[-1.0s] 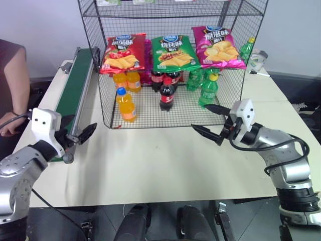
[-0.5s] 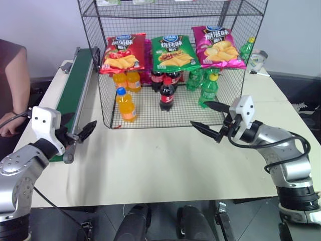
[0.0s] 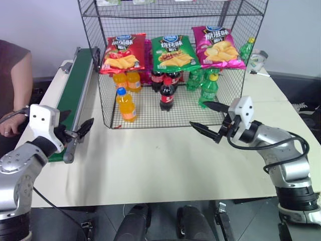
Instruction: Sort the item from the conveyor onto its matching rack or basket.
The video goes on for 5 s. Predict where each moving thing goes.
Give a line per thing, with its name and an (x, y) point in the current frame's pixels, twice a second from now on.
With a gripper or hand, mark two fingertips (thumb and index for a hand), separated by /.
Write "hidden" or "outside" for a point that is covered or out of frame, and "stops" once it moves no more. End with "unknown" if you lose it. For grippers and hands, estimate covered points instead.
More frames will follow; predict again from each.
orange soda bottle with blue cap: (126, 105) (126, 105) (100, 90) (57, 64) (42, 44) (67, 46) (66, 57) (62, 67) (57, 79) (50, 92) (45, 107)
left gripper: (71, 110)/(94, 118) (63, 108)/(87, 113) (59, 112)/(85, 114) (64, 116)/(88, 118) (53, 117)/(78, 117) (36, 113)/(63, 110) (44, 111)/(70, 109) (39, 112)/(66, 110) (29, 112)/(57, 109) (24, 113)/(51, 109) (23, 113)/(49, 109)
right gripper: (189, 122)/(202, 102) (189, 122)/(202, 102) (186, 122)/(199, 103) (185, 122)/(199, 102) (182, 121)/(196, 102) (175, 117)/(188, 98) (170, 112)/(185, 94) (163, 118)/(178, 100) (154, 132)/(166, 111) (148, 141)/(159, 119) (147, 142)/(158, 120)
human hand: (19, 133)/(13, 136) (44, 90)/(46, 99) (70, 50)/(84, 62) (34, 34)/(46, 38) (26, 25)/(37, 24) (40, 34)/(49, 33) (20, 44)/(28, 44) outside outside outside outside

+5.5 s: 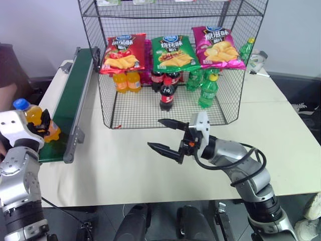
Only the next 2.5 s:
orange soda bottle with blue cap: (39, 122) (75, 115) (121, 106) stops
left gripper: (23, 113)/(47, 109) (62, 107)/(84, 105) (111, 99)/(131, 99) (114, 97)/(133, 97) (114, 95)/(134, 94) (111, 95)/(132, 94)
right gripper: (147, 143)/(157, 120) (157, 136)/(168, 114) (169, 127)/(182, 106) (170, 126)/(183, 106) stops

